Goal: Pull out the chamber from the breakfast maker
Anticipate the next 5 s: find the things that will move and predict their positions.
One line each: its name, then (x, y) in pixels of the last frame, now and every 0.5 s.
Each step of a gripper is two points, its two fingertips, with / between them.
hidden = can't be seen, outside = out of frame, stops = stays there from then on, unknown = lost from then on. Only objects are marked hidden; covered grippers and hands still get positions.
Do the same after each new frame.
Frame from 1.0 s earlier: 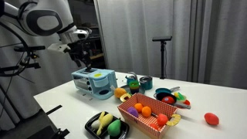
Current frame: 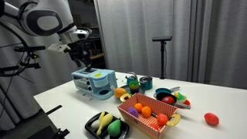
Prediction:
black robot gripper: (80, 66)/(90, 69) (83, 69)/(93, 71) (92, 72)/(101, 75) (99, 74)/(109, 76) (100, 76)/(109, 79) (100, 77)/(109, 81) (100, 77)/(109, 81) (100, 77)/(108, 82) (101, 78)/(108, 82) (101, 79)/(108, 83) (104, 80)/(112, 84)

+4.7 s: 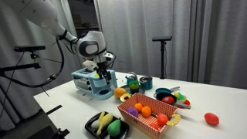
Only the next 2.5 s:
light blue filter chamber: (101, 82) (104, 82) (107, 82) (109, 82) stops
black robot gripper: (101, 79)/(108, 84) (106, 80)/(114, 84) (110, 80)/(119, 84) (116, 79)/(125, 82) (121, 70)/(130, 73) (121, 63)/(130, 66)

